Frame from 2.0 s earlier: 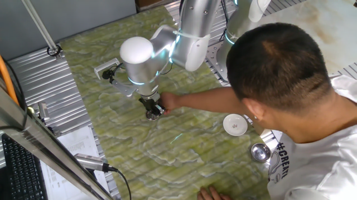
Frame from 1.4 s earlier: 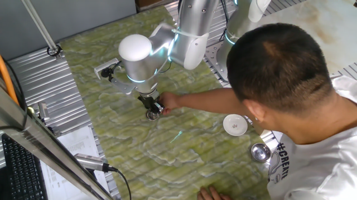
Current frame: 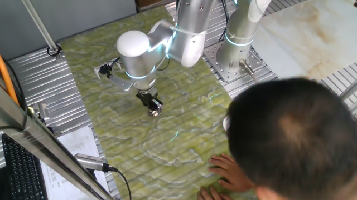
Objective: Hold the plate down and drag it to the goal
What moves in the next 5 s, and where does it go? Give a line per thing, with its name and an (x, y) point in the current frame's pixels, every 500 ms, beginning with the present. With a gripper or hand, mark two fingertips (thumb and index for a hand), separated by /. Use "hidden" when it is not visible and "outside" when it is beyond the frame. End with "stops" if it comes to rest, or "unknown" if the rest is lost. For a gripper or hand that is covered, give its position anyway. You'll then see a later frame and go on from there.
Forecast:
hand on the right: (219, 182)/(209, 169) (218, 181)/(209, 169) (218, 181)/(209, 169) (219, 182)/(209, 169) (219, 183)/(209, 169) (186, 137)/(181, 128) (161, 108)/(159, 103) (158, 106)/(156, 102) (158, 103)/(155, 99) stops

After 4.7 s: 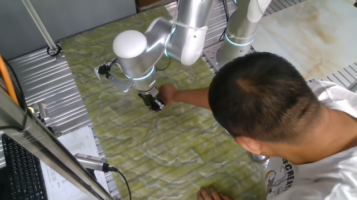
hand on the right: (158, 102)/(155, 98) (158, 102)/(155, 98) (158, 102)/(156, 98) (160, 105)/(157, 100) (181, 124)/(176, 117) (252, 191)/(241, 178) (252, 194)/(243, 183) stops
gripper: (155, 109)/(155, 109) (158, 111)/(154, 107) (157, 109)/(155, 108) (156, 109)/(156, 108) (157, 108)/(156, 108) (157, 108)/(156, 108) (156, 108)/(156, 107) (156, 106)/(155, 106) (155, 105)/(154, 104) (154, 103)/(153, 102) (153, 101)/(152, 101)

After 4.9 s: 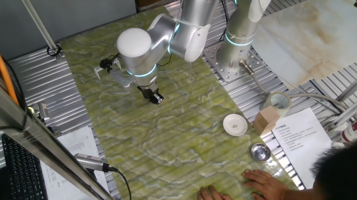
small shiny metal plate: (153, 98) (152, 98) (151, 97) (149, 96) (148, 94) (147, 93) (146, 93) (146, 93) (146, 95) (146, 97) (147, 101)
gripper: (153, 101)/(152, 101) (152, 101)/(151, 100) (151, 100)/(150, 99) (150, 99)/(149, 98) (148, 97)/(147, 97) (147, 96)/(147, 95) (147, 96)/(146, 95) (146, 96)/(145, 96) (145, 98)/(145, 97) (146, 99)/(143, 97) (147, 100)/(142, 96)

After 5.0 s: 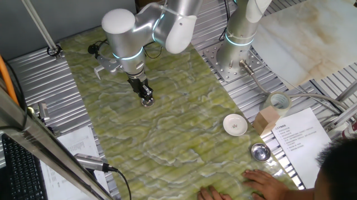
hand on the right: (252, 194)/(243, 183) (252, 194)/(243, 183) (252, 194)/(243, 182) (168, 111)/(167, 102) (152, 101)/(153, 97) stops

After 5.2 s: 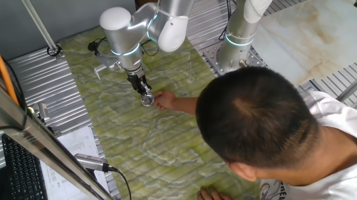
hand on the right: (155, 102)/(153, 95) (153, 101)/(151, 94) (160, 108)/(158, 102) (191, 137)/(189, 130) (233, 177)/(232, 168) (250, 193)/(250, 183) stops

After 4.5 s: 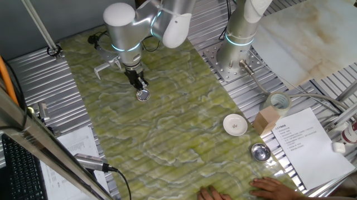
small shiny metal plate: (143, 94) (143, 94) (141, 93) (138, 92) (136, 90) (135, 90) (135, 90) (133, 89) (130, 88) stops
gripper: (139, 90)/(138, 90) (138, 90)/(138, 90) (136, 89)/(135, 88) (133, 87)/(133, 87) (131, 85)/(131, 85) (131, 85)/(130, 85) (131, 85)/(131, 85) (129, 84)/(129, 84) (125, 83)/(124, 82) stops

